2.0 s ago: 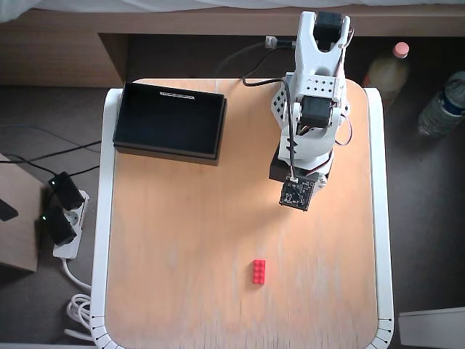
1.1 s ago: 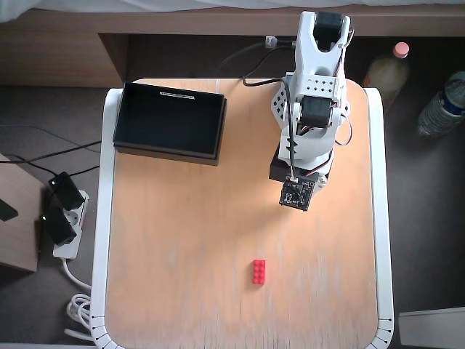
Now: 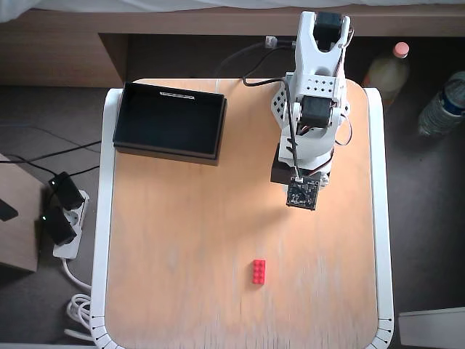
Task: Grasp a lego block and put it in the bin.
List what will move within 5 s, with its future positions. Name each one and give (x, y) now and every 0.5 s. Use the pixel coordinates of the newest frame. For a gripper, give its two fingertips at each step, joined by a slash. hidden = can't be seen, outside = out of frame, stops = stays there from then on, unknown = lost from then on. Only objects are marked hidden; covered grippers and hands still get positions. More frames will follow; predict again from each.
white robot gripper: (292, 199)/(299, 200) (292, 205)/(299, 206) (289, 212)/(297, 213) (281, 233)/(290, 234) (267, 257)/(285, 260) (248, 265)/(267, 270) (243, 266)/(263, 273) (245, 269)/(265, 275) (245, 268)/(262, 274) (242, 265)/(256, 271) (234, 255)/(246, 262)

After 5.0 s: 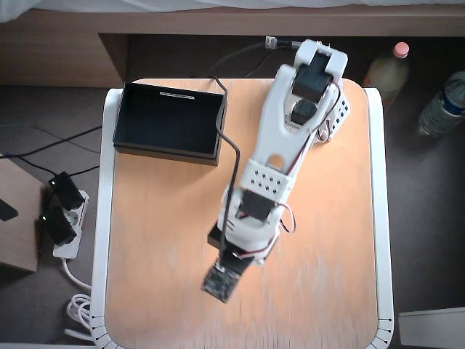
red lego block: hidden (215, 203) (187, 149) (180, 123) (175, 115) (171, 115) (167, 123) (165, 135) stops
white robot gripper: (234, 255)/(246, 262) (210, 198)/(219, 208) (185, 142)/(190, 156) (180, 115)/(182, 130) (175, 107)/(176, 123) (171, 108)/(173, 124) (169, 107)/(172, 126) (167, 110)/(171, 133) (165, 133)/(169, 154) (189, 190)/(195, 196) (251, 222)/(259, 225)

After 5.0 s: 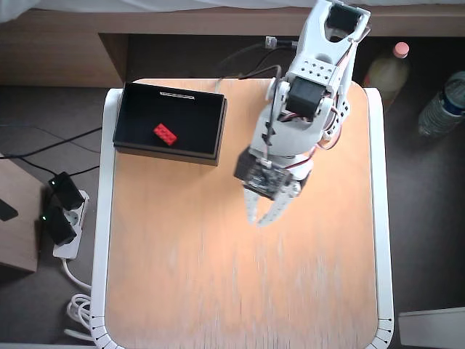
white robot gripper: (251, 222)/(259, 225) (273, 215)/(282, 217) (281, 207)/(289, 208) (289, 198)/(296, 200) stops

